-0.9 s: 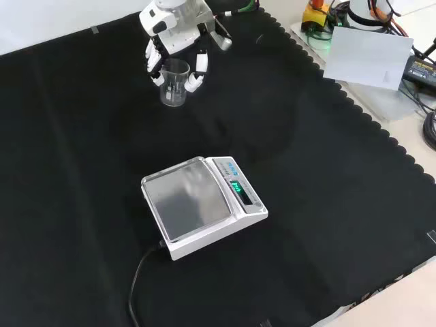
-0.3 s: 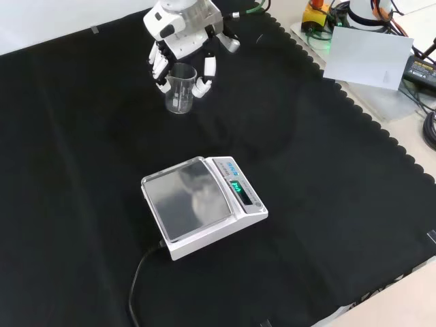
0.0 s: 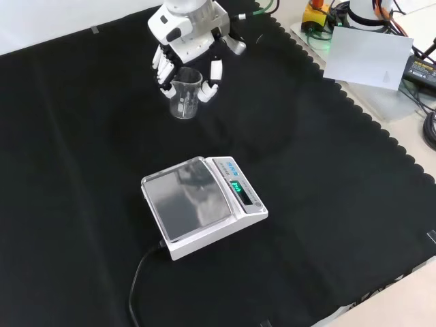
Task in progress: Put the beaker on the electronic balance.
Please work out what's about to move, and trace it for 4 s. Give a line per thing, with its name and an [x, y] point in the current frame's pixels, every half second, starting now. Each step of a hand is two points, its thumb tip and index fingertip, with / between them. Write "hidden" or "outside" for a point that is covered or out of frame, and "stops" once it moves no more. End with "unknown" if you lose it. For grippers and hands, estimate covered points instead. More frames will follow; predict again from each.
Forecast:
clear glass beaker: [185, 93] [189, 103] [187, 119] [183, 139] [182, 153] [184, 163] [185, 173] [185, 177] [185, 178]
white robot hand: [202, 97]/[172, 95] [206, 108]/[177, 106] [205, 122]/[175, 123] [201, 142]/[171, 145] [201, 154]/[169, 160] [203, 160]/[169, 170] [205, 166]/[170, 179] [210, 175]/[156, 189] [213, 180]/[146, 195]

